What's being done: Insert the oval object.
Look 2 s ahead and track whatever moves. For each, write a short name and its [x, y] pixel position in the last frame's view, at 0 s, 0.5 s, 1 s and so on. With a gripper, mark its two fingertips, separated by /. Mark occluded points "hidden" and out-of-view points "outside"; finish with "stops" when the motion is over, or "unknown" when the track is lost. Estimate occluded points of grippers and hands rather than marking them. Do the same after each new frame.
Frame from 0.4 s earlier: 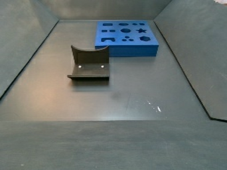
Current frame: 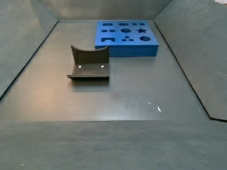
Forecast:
light blue oval peg: hidden [125, 3] [126, 6] [127, 10] [122, 13]
robot gripper: outside outside [128, 3]/[123, 1] [127, 9]/[126, 7] [121, 13]/[124, 11]

